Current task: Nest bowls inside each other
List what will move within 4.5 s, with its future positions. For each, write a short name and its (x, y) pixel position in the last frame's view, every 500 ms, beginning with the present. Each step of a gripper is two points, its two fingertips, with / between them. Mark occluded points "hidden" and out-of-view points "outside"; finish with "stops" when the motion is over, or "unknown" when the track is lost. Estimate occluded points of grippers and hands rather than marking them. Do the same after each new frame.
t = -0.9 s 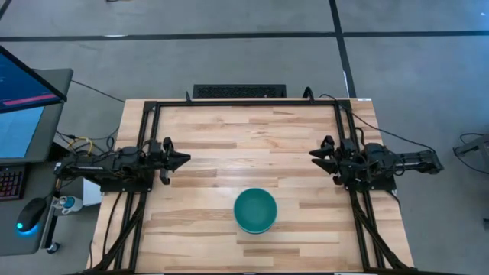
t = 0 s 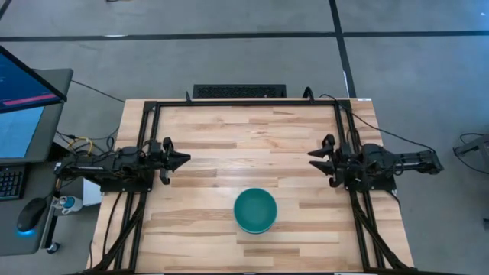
robot's right gripper: (310, 162)/(308, 153) (310, 169)/(308, 160) (312, 173)/(310, 163) (311, 175)/(309, 165) stops

